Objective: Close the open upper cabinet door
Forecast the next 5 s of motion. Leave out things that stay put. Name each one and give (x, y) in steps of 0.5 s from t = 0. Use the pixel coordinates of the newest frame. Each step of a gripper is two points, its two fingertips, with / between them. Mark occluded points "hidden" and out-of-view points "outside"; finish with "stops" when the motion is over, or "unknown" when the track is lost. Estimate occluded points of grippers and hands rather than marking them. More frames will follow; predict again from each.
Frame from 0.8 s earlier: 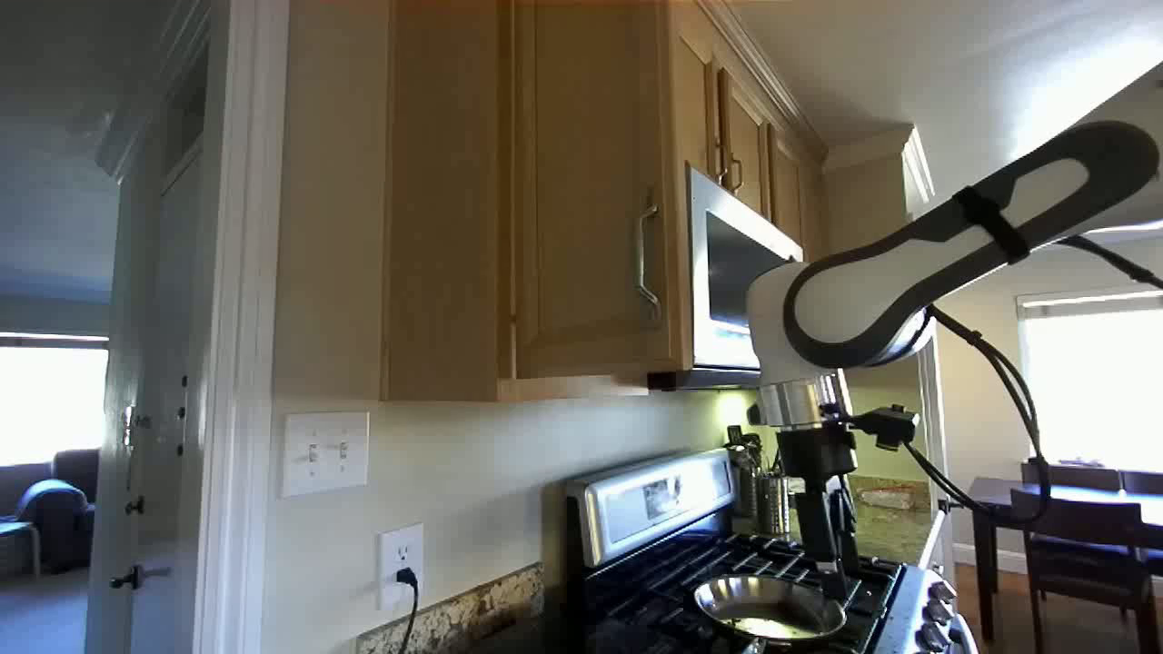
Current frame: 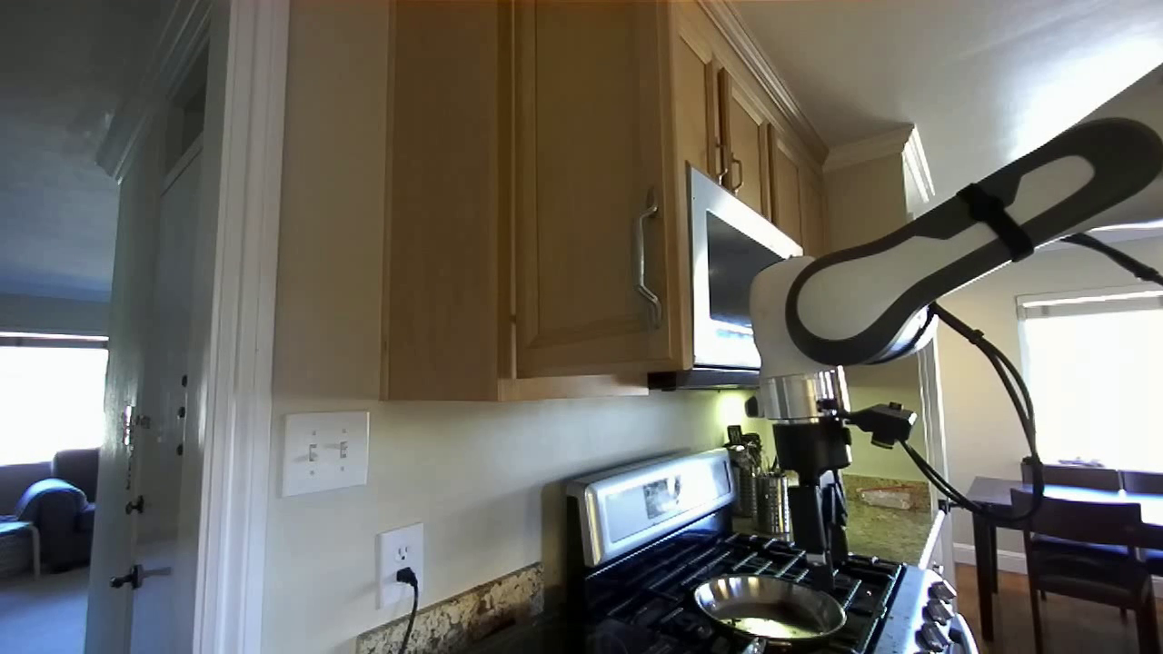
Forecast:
gripper: (838, 559)/(824, 587) (829, 516)/(818, 540) (831, 452)/(827, 469) (827, 414)/(827, 423) (821, 411)/(821, 419) (772, 380)/(771, 380) (728, 349)/(731, 341) (687, 324)/(685, 311) (667, 313)/(658, 300) (672, 304)/(658, 293) (690, 300)/(672, 292)

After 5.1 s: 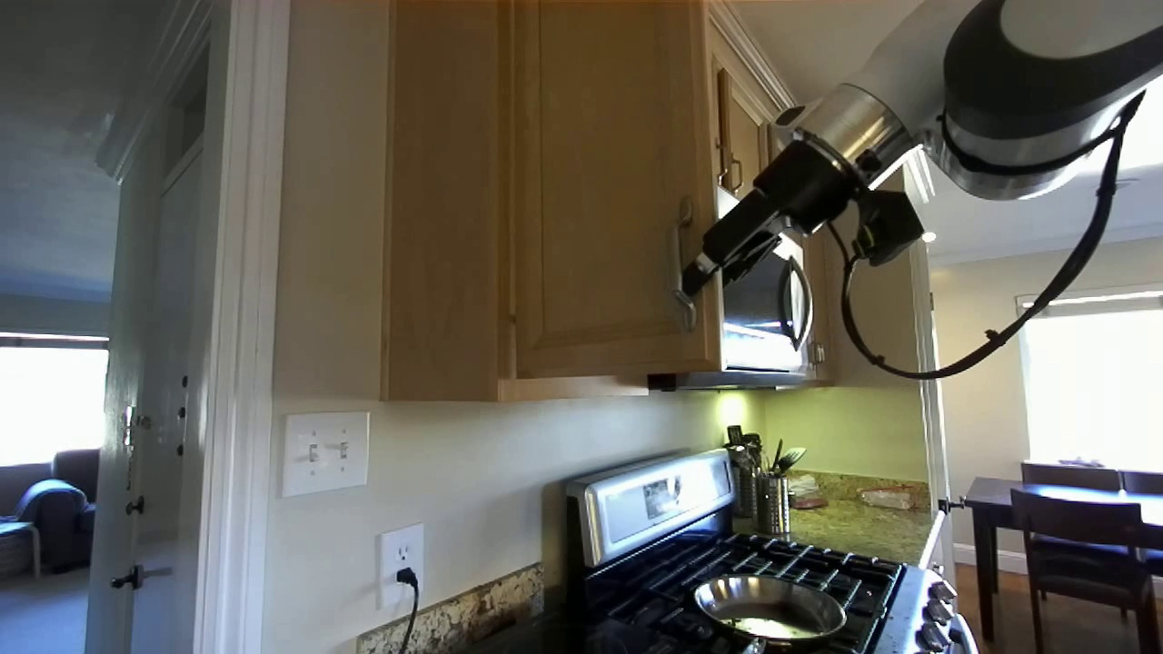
wooden cabinet door with metal handle: (616, 185) (623, 186) (630, 187) (636, 187) (636, 187) (636, 187) (632, 187) (619, 187) (607, 187) (591, 187) (581, 187)
gripper: (699, 297)/(681, 292) (771, 293)/(747, 298) (831, 324)/(810, 339) (893, 359)/(904, 375) (798, 330)/(800, 337) (719, 311)/(718, 312) (712, 306)/(710, 306) (708, 319)/(706, 319) (649, 318)/(645, 317) (615, 321)/(606, 320) (607, 337)/(605, 337)

